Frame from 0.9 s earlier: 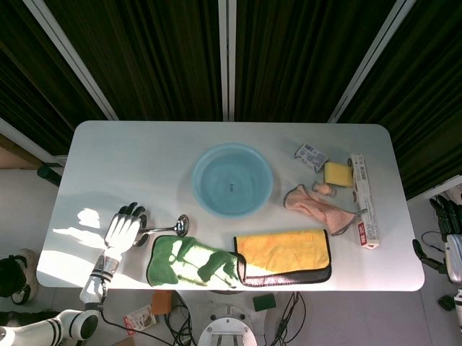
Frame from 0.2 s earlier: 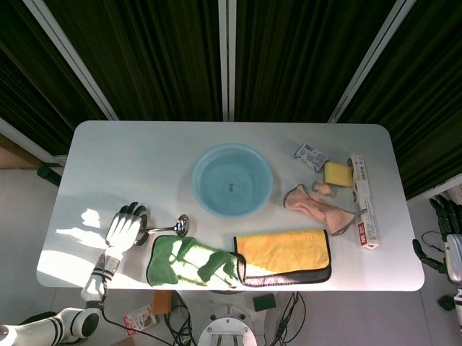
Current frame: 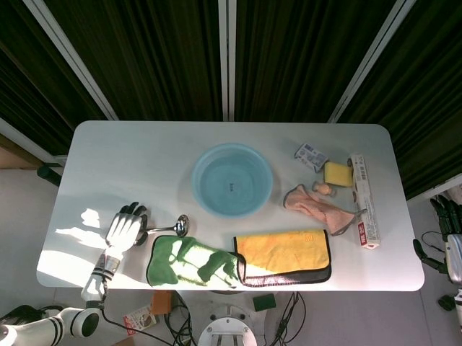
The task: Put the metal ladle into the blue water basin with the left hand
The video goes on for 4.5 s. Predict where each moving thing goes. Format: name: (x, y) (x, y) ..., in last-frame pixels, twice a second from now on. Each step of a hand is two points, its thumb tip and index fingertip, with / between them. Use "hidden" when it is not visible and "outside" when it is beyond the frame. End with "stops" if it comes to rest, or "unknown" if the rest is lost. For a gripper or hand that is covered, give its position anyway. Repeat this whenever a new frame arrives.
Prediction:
metal ladle: (157, 229) (160, 228) (162, 218) (165, 194) (198, 174) (216, 175) (213, 170) (214, 173) (216, 180) (218, 182)
left robot hand: (144, 218)/(144, 209) (147, 226)/(145, 217) (148, 221)/(145, 216) (149, 196)/(146, 192) (181, 172)/(180, 164) (204, 172)/(206, 165) (204, 169)/(208, 162) (205, 173)/(210, 165) (208, 178)/(212, 170) (210, 179)/(212, 172)

